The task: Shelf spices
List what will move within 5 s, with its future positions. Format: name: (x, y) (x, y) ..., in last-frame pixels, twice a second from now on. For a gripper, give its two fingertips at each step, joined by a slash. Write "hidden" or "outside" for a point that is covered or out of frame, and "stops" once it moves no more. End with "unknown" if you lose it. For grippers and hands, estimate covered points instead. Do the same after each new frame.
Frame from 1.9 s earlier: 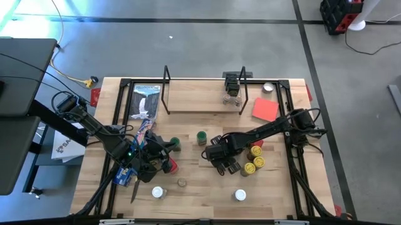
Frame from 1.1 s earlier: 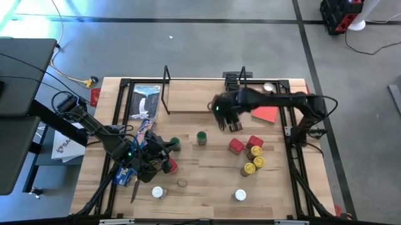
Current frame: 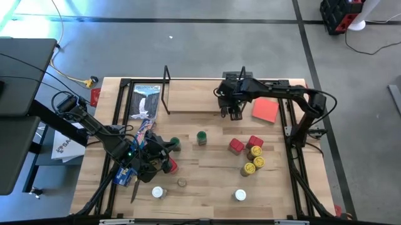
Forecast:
robot's left gripper: (176, 143)/(177, 145) (176, 143)/(177, 145) (176, 143)/(177, 145) (176, 143)/(177, 145) (176, 143)/(177, 145) (184, 172)/(183, 177) (184, 180)/(179, 193) (189, 168)/(186, 180) (190, 165)/(185, 176) (198, 161)/(191, 171) (199, 162)/(194, 170)
robot's right gripper: (229, 109)/(228, 102) (229, 108)/(228, 101) (228, 108)/(227, 100) (231, 106)/(230, 97) (224, 123)/(222, 113) (225, 166)/(222, 155) (235, 164)/(235, 153) stops

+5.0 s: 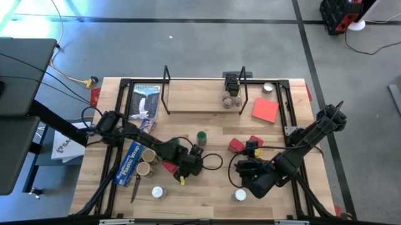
robot's left gripper: (199, 162)/(194, 170) (198, 161)/(194, 167) (182, 157)/(181, 164) (186, 158)/(185, 166) (189, 154)/(188, 164) (189, 145)/(190, 156) (169, 139)/(176, 149) (162, 142)/(170, 151) stops
robot's right gripper: (234, 164)/(235, 152) (234, 164)/(235, 152) (234, 163)/(235, 152) (234, 163)/(235, 152) (234, 163)/(235, 152) (229, 164)/(230, 153) (200, 168)/(196, 157) (191, 167)/(187, 157) (191, 169)/(188, 159) (192, 170)/(189, 160) (194, 168)/(192, 162)

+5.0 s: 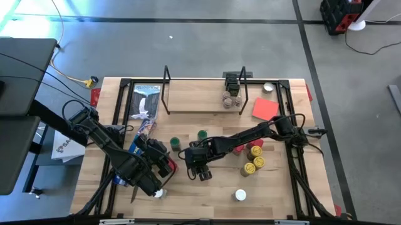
robot's left gripper: (162, 142)/(170, 151) (163, 142)/(170, 151) (164, 145)/(171, 154) (165, 144)/(172, 154) (165, 145)/(173, 154) (165, 145)/(173, 154) (165, 145)/(173, 155) (165, 145)/(173, 155) (165, 145)/(173, 155) (166, 146)/(173, 155) (171, 142)/(179, 151)
robot's right gripper: (194, 168)/(192, 162) (203, 161)/(201, 154) (224, 124)/(223, 117) (230, 113)/(230, 107) (230, 111)/(231, 105) (229, 109)/(230, 102) (229, 108)/(230, 101) (229, 107)/(230, 101) (229, 106)/(231, 97) (227, 105)/(228, 96) (227, 134)/(228, 123)

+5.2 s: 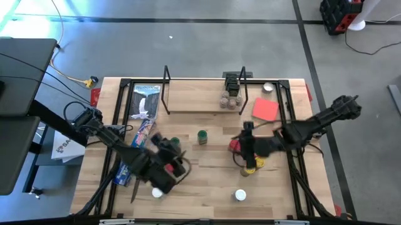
green-lidded spice jar: (202, 137) (202, 137) (202, 137) (202, 137) (202, 137) (203, 137) (204, 137) (208, 118) (211, 86) (213, 79) (214, 82)
robot's left gripper: (180, 140)/(186, 150) (202, 134)/(206, 144) (201, 133)/(205, 143) (193, 130)/(199, 141) (201, 129)/(206, 140) (202, 130)/(206, 138) (203, 131)/(206, 138) (210, 114)/(213, 122) (211, 79)/(214, 86) (212, 72)/(214, 79) (213, 74)/(215, 81)
robot's right gripper: (232, 150)/(231, 139) (246, 157)/(248, 146) (248, 157)/(250, 145) (247, 156)/(250, 144) (247, 155)/(250, 144) (247, 155)/(250, 144) (247, 155)/(250, 144) (247, 155)/(250, 144) (247, 154)/(250, 142) (247, 153)/(250, 142) (244, 148)/(249, 138)

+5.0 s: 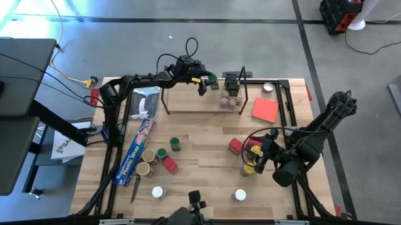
robot's left gripper: (213, 74)/(215, 81) (219, 74)/(221, 81) (218, 75)/(220, 82) (218, 73)/(221, 82) (217, 69)/(220, 79) (209, 79)/(211, 84) (212, 76)/(214, 79) (209, 81)/(210, 84) (214, 82)/(214, 83) (212, 81)/(213, 82) (202, 104)/(202, 106)

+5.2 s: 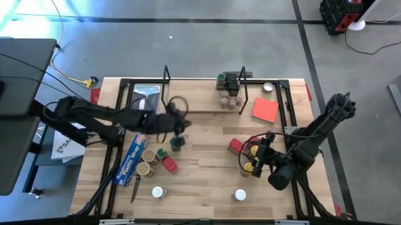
green-lidded spice jar: (175, 144) (175, 144) (175, 144) (180, 140) (185, 137) (187, 135) (187, 135) (188, 134) (194, 121) (204, 98) (211, 84)
robot's left gripper: (192, 122)/(192, 123) (176, 133)/(177, 141) (172, 136)/(170, 147) (187, 132)/(187, 142) (189, 124)/(191, 133) (174, 129)/(177, 138) (183, 131)/(187, 140) (186, 127)/(190, 137) (195, 124)/(197, 131) (207, 90)/(209, 97) (208, 76)/(210, 83)

